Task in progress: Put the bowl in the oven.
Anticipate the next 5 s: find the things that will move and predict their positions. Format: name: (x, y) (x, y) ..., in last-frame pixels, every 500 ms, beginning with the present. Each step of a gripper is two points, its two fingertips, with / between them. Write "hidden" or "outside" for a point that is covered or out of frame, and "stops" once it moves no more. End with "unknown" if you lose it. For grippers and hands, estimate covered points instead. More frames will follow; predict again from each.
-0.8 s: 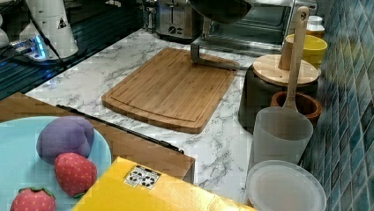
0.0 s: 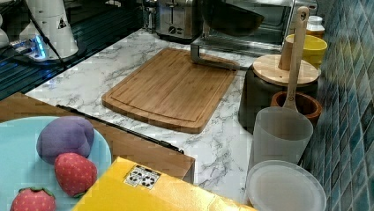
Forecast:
black bowl: (233, 18) (237, 19) (241, 20) (245, 21) (250, 21) (251, 23) (253, 25) (252, 27) stops
robot gripper: (208, 17)/(214, 12) (217, 20)/(222, 15) (225, 23)/(229, 18) (233, 24)/(237, 19) (241, 23)/(245, 17) (243, 25)/(249, 19) (245, 27)/(252, 20) (243, 29)/(254, 19) (241, 29)/(255, 18) (242, 21)/(256, 12) (243, 11)/(257, 3)

